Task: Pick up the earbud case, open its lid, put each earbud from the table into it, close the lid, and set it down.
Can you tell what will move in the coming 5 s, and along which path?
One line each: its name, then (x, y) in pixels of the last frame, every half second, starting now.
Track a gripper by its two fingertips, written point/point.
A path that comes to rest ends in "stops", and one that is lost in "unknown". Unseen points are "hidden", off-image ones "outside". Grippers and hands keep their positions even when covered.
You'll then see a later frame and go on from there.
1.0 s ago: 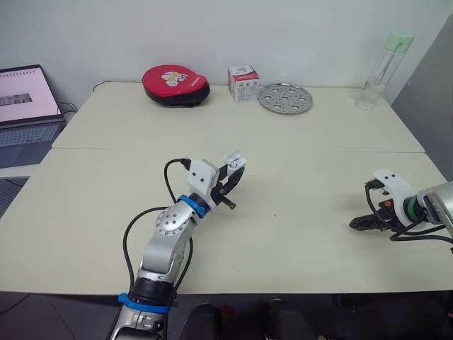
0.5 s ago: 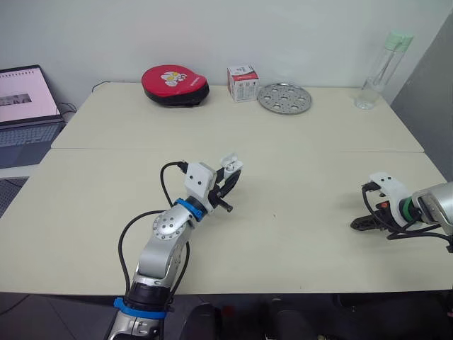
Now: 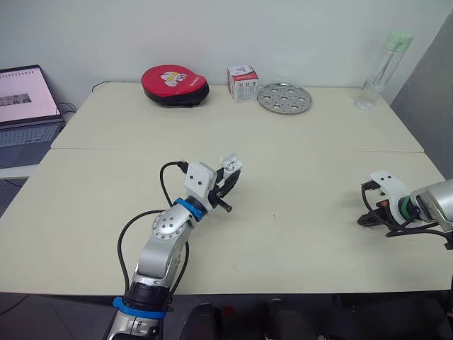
white earbud case: (231, 166) (229, 164) (247, 137) (253, 137) (254, 137) (256, 139) (256, 148) (282, 176) (273, 184) (264, 192) (257, 198)
white earbud: hidden hidden (266, 93) (261, 118) (263, 125) hidden (263, 146) (290, 178) hidden hidden hidden
white earbud: (230, 168) (229, 166) (245, 140) (251, 139) (253, 140) (253, 142) (253, 149) (278, 178) hidden hidden hidden
left gripper: (226, 168)/(240, 171) (224, 166)/(239, 169) (241, 140)/(257, 144) (246, 140)/(263, 144) (248, 140)/(265, 146) (249, 142)/(265, 148) (250, 150)/(265, 156) (274, 178)/(289, 189) (270, 185)/(282, 194) (266, 192)/(275, 198) (263, 198)/(270, 202)
right gripper: (357, 222)/(360, 219) (327, 196)/(329, 193) (260, 96)/(267, 89) (255, 120)/(262, 113) (258, 126)/(264, 120) (257, 136)/(267, 127) (292, 110)/(305, 106) (265, 154)/(270, 151) (268, 174)/(277, 163) (271, 195)/(284, 174) (274, 211)/(290, 183)

